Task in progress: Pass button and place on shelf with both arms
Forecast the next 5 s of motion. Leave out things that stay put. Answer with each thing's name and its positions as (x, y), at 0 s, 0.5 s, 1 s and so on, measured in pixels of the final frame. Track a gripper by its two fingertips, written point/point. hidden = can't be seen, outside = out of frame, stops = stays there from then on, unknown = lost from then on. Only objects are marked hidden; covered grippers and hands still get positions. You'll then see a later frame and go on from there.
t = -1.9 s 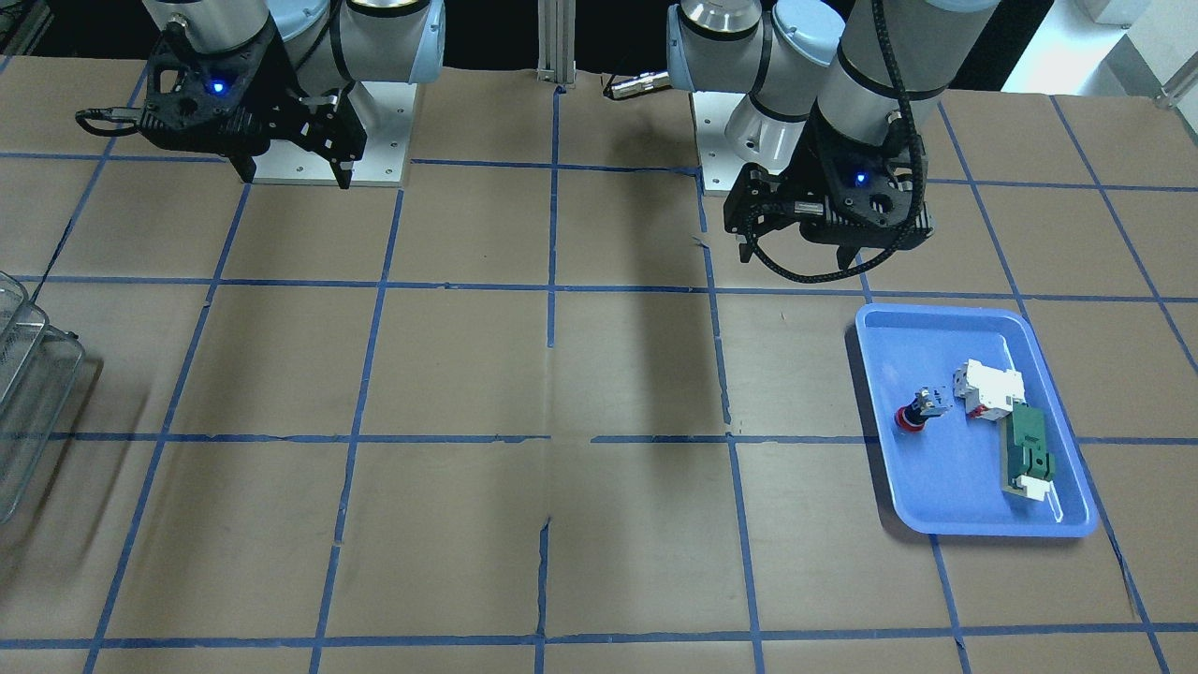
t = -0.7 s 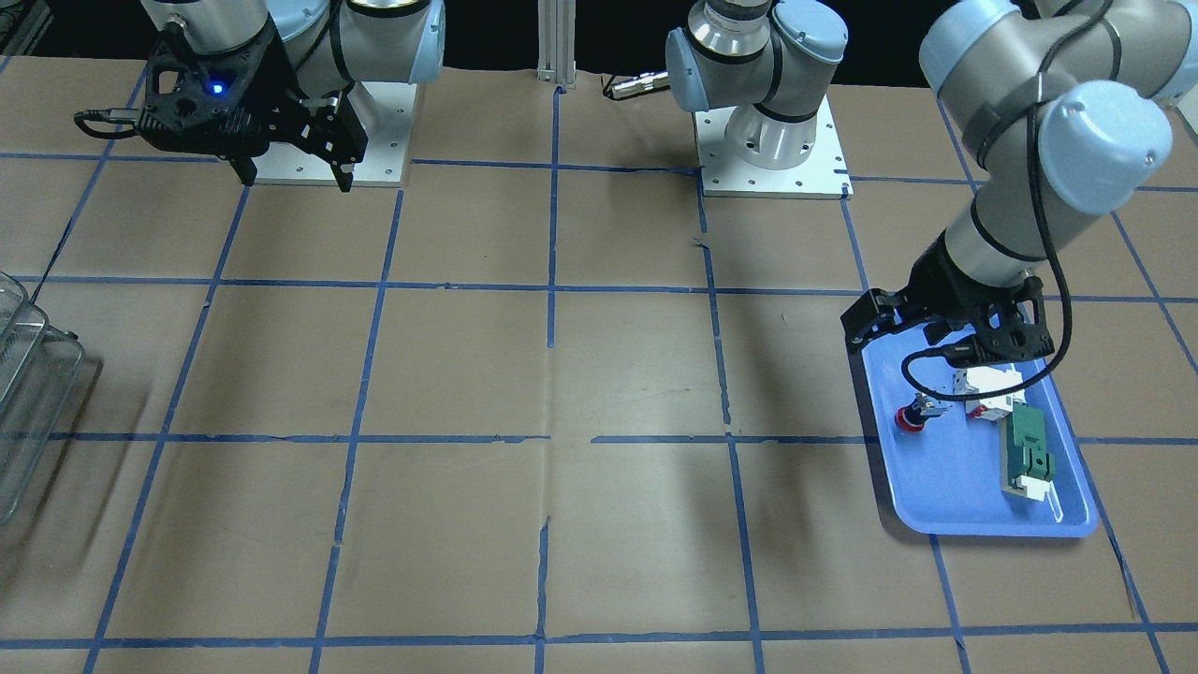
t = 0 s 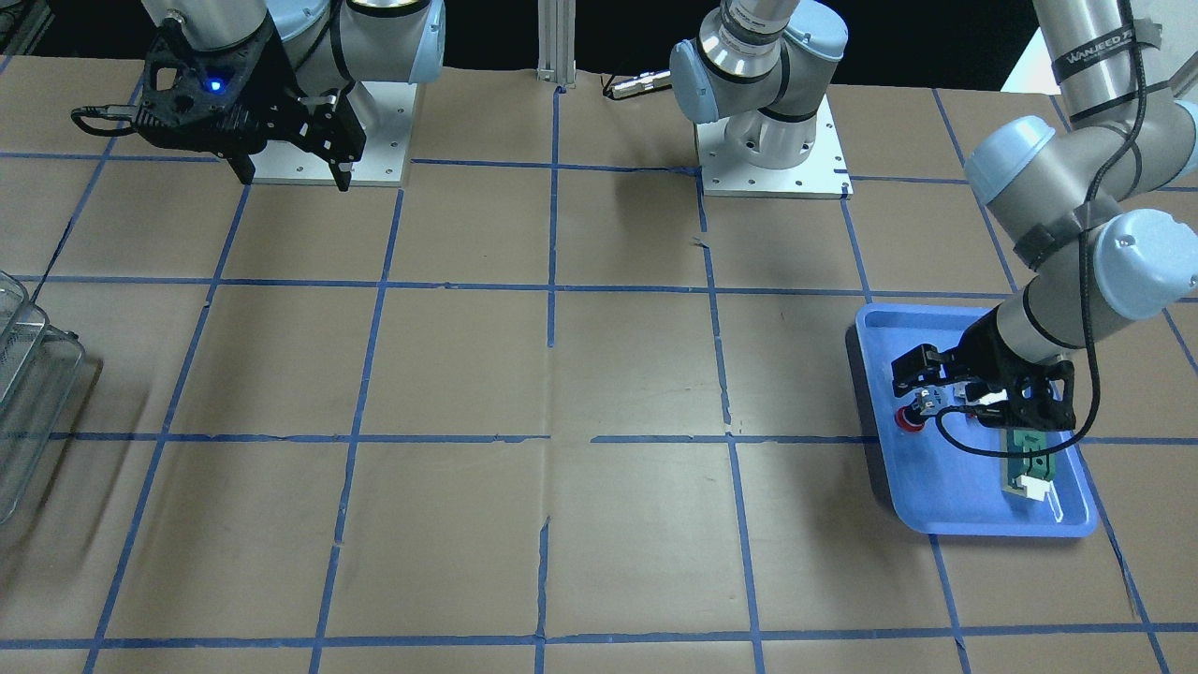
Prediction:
red push button with blue-grey base: (919, 410) (919, 410) (923, 411) (926, 412) (825, 405) (719, 399) (573, 368) (493, 330) (414, 292) (400, 287) (396, 276)
robot's left gripper: (964, 396)/(898, 391) (956, 398)/(895, 388) (943, 404)/(907, 398) (946, 404)/(918, 400) (879, 399)/(852, 393) (715, 390)/(690, 383) (592, 363)/(568, 353) (492, 319)/(468, 304) (438, 286)/(412, 270) (420, 274)/(392, 257) (415, 262)/(386, 244)
robot's right gripper: (341, 185)/(252, 179) (339, 187)/(251, 180) (340, 186)/(252, 180) (341, 187)/(254, 181) (336, 197)/(251, 185) (324, 224)/(264, 201) (321, 248)/(303, 213) (318, 288)/(325, 233) (271, 319)/(299, 256) (294, 313)/(319, 248) (333, 292)/(351, 227)

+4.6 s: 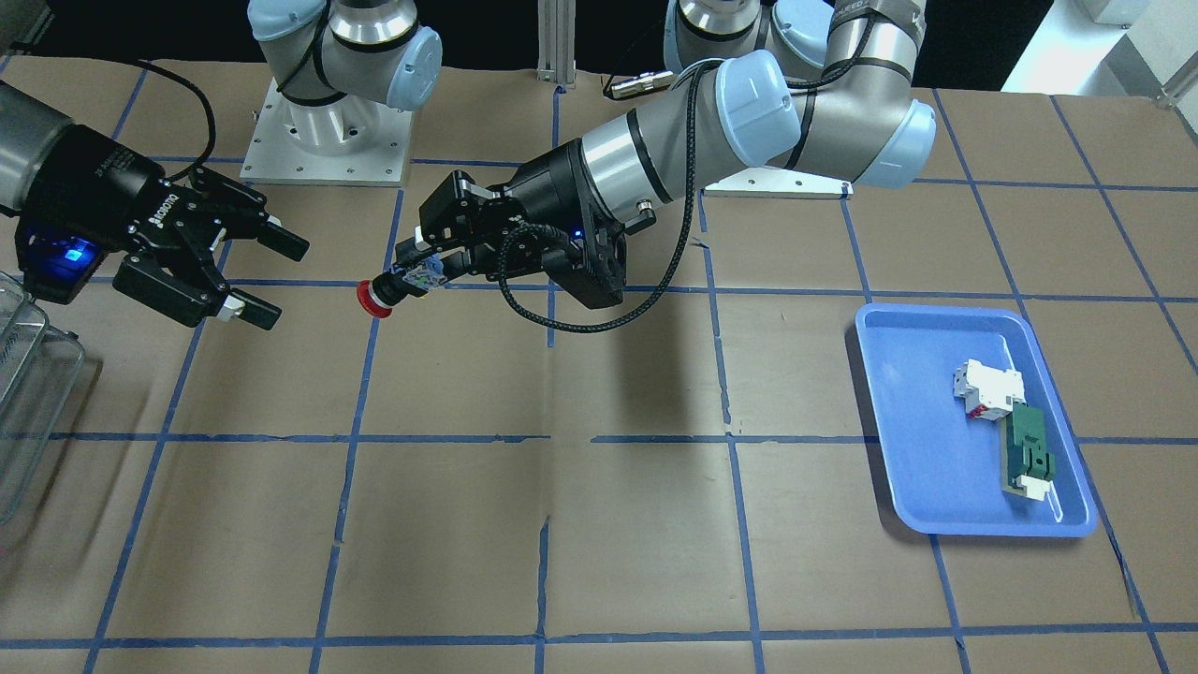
red push button with blue-grey base: (399, 286) (395, 275) (392, 263) (389, 255) (389, 255) (389, 255) (389, 255) (383, 256) (319, 274) (266, 288) hidden
robot's left gripper: (419, 273)/(391, 256) (415, 261)/(386, 243) (414, 253)/(385, 234) (415, 252)/(386, 233) (415, 251)/(387, 232) (415, 250)/(386, 231) (414, 252)/(385, 233) (435, 257)/(377, 218) (465, 274)/(398, 230) (537, 308)/(464, 288) (636, 320)/(556, 320)
robot's right gripper: (299, 311)/(323, 246) (336, 291)/(354, 226) (368, 291)/(380, 225) (375, 293)/(385, 227) (379, 302)/(389, 235) (386, 297)/(394, 241) (396, 282)/(399, 258) (395, 282)/(398, 258) (362, 301)/(366, 278) (232, 322)/(230, 305) (62, 314)/(44, 303)

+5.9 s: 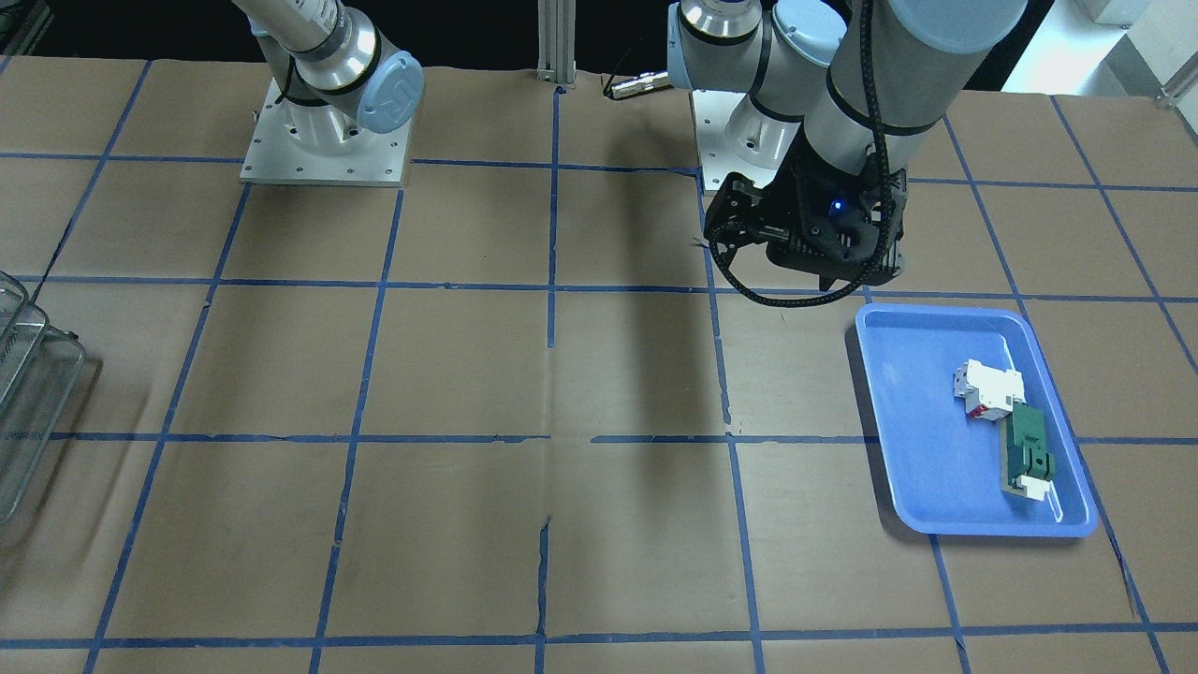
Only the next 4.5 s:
robot's left gripper: (816, 284)/(726, 266) (827, 271)/(736, 253) stops
robot's right gripper: outside outside outside outside outside (242, 259)/(146, 242) (329, 183)/(236, 174) (353, 172)/(263, 169) (325, 179)/(235, 172) (316, 172)/(226, 164)

